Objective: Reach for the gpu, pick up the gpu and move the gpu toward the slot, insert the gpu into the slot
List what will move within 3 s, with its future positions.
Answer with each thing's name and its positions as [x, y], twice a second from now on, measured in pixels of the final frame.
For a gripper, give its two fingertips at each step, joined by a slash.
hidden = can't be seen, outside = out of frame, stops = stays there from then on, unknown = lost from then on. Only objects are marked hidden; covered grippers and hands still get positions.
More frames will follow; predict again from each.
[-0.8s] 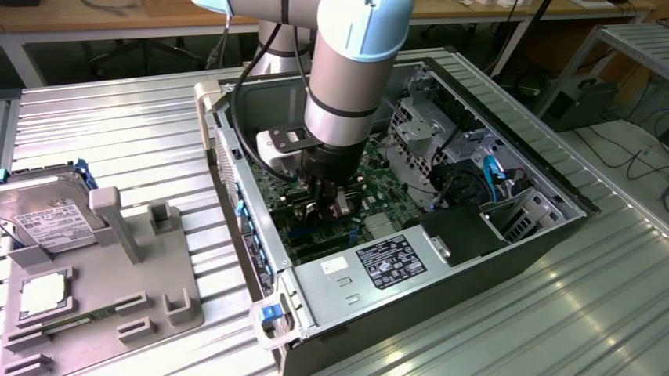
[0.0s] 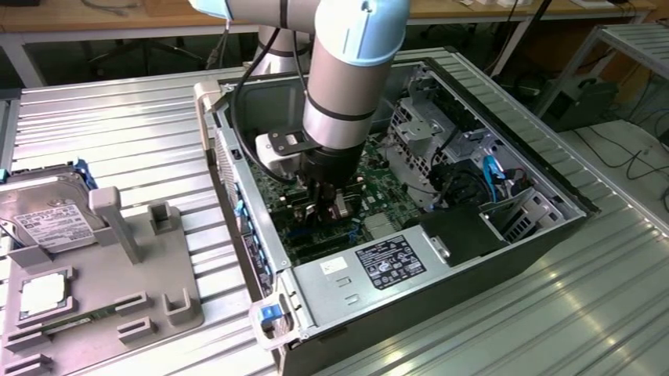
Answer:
gripper: [312, 215]/[317, 225] [312, 215]/[316, 225] [312, 215]/[316, 225] [312, 207]/[318, 221] [314, 198]/[320, 212] [315, 188]/[322, 202] [319, 194]/[319, 195]

